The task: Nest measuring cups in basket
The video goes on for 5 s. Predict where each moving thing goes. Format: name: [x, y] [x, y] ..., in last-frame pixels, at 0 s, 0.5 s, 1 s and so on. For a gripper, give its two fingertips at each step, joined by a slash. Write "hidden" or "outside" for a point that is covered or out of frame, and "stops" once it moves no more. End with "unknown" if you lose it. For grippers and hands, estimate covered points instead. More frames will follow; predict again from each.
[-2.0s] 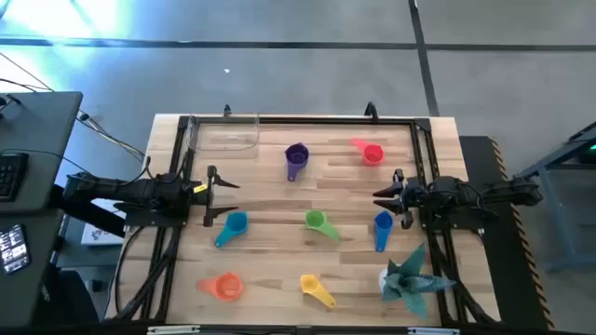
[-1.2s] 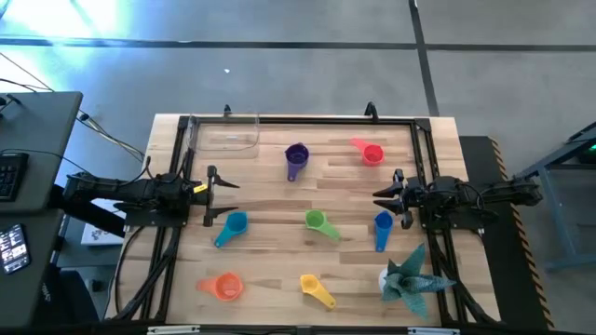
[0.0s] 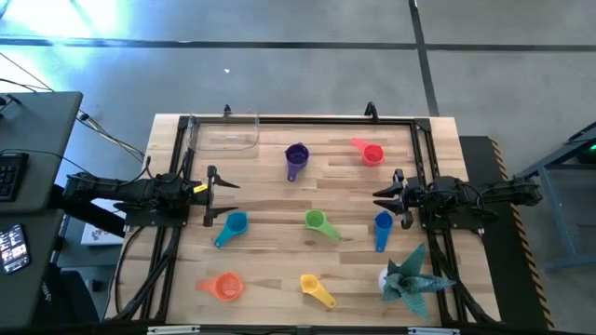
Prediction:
robot's left gripper: [240, 188]/[239, 207] [240, 188]/[239, 207] [240, 187]/[239, 205] [238, 183]/[235, 197] [226, 167]/[219, 180] [226, 168]/[224, 183] [220, 170]/[216, 186] [218, 189]/[213, 206] [220, 213]/[216, 232] [222, 231]/[219, 250] [230, 241]/[228, 260]

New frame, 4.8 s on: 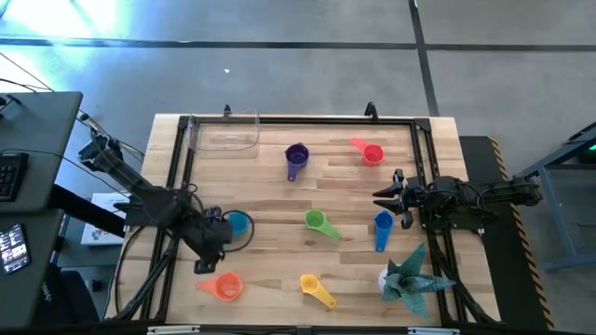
orange measuring cup: [223, 287] [223, 287] [223, 287] [223, 287] [225, 285] [235, 275] [246, 265] [257, 251] [269, 228] [281, 206] [288, 190]
robot's left gripper: [226, 238]/[224, 257] [236, 248]/[235, 267] [235, 260]/[232, 279] [234, 262]/[231, 278] [233, 273]/[233, 275] [239, 271]/[239, 272] [257, 256]/[257, 257] [271, 234]/[270, 235] [283, 201]/[283, 203] [286, 188]/[286, 189] [286, 177]/[287, 178]

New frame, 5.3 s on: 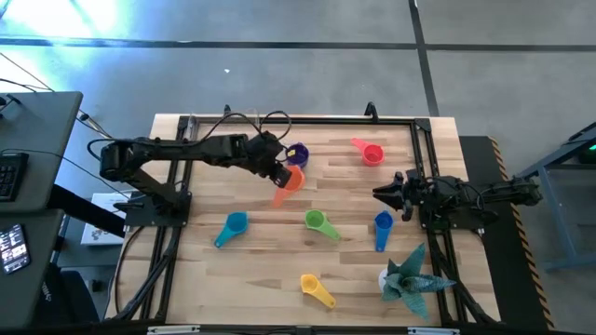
orange measuring cup: [290, 182] [292, 157] [293, 136] [292, 116] [295, 128] [299, 140] [297, 146] [296, 151] [294, 155] stops
robot's left gripper: [284, 171]/[285, 172] [284, 148]/[285, 148] [284, 128]/[285, 128] [282, 109]/[283, 109] [286, 121]/[287, 121] [289, 135]/[290, 135] [288, 145]/[289, 145] [286, 148]/[287, 148] stops
robot's right gripper: [374, 194]/[373, 190] [387, 163]/[386, 161] [395, 157]/[394, 154] [400, 148]/[400, 146] [405, 140]/[407, 138] [404, 141]/[406, 139] [403, 143]/[405, 141] stops

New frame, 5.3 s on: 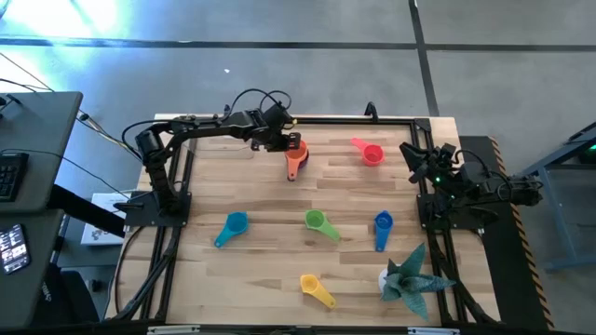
robot's left gripper: [286, 149]/[288, 149] [285, 150]/[289, 149] [286, 151]/[290, 151] [281, 163]/[285, 164] [277, 164]/[280, 167] [278, 166]/[280, 169] [280, 169]/[281, 173] [280, 172]/[281, 175] [280, 169]/[282, 172] [285, 166]/[287, 170] [289, 166]/[290, 169]
robot's right gripper: [400, 146]/[402, 144] [399, 147]/[401, 145] [398, 148]/[400, 146] [394, 148]/[397, 145] [371, 141]/[376, 138] [341, 160]/[345, 159] [322, 169]/[326, 169] [313, 169]/[318, 170] [308, 171]/[312, 171] [307, 169]/[311, 170] [303, 173]/[308, 174]

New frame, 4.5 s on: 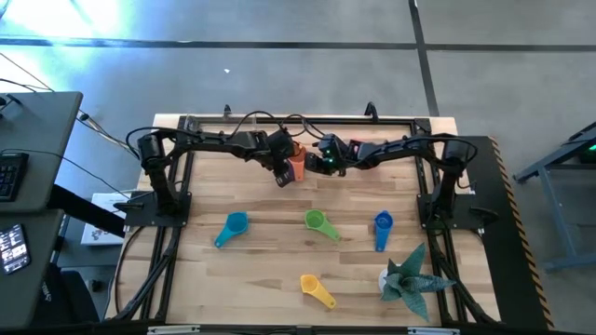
robot's left gripper: [285, 166]/[287, 170] [289, 166]/[290, 169] [291, 171]/[293, 174] [294, 180]/[295, 183] [292, 181]/[293, 184] [290, 164]/[292, 168] [285, 147]/[287, 150] [282, 140]/[284, 143] stops
robot's right gripper: [307, 169]/[311, 170] [303, 173]/[308, 174] [303, 176]/[307, 177] [310, 181]/[314, 182] [323, 168]/[328, 169] [358, 150]/[363, 151] [382, 147]/[387, 147] [383, 146]/[389, 146] [380, 153]/[385, 153] [381, 158]/[381, 158] [378, 154]/[378, 154]

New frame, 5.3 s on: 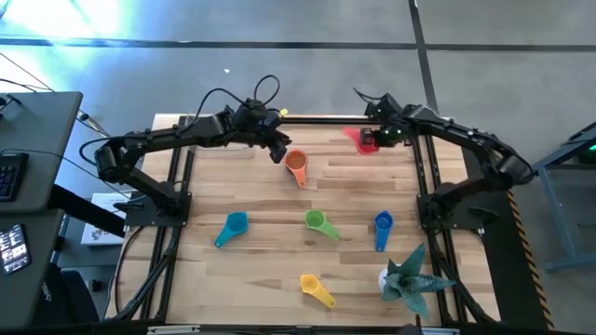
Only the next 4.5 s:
red measuring cup: [363, 140] [351, 109] [348, 107] [350, 111] [352, 114] stops
robot's left gripper: [289, 138]/[291, 141] [300, 132]/[302, 135] [310, 143]/[311, 146] [319, 159]/[320, 163] [318, 175]/[319, 179] [311, 177]/[312, 181] [302, 179]/[303, 183] [292, 179]/[293, 183] [287, 154]/[289, 158] [281, 140]/[284, 143]
robot's right gripper: [374, 144]/[374, 144] [360, 116]/[360, 116] [357, 114]/[357, 114] [360, 118]/[360, 118] [362, 120]/[362, 120] stops

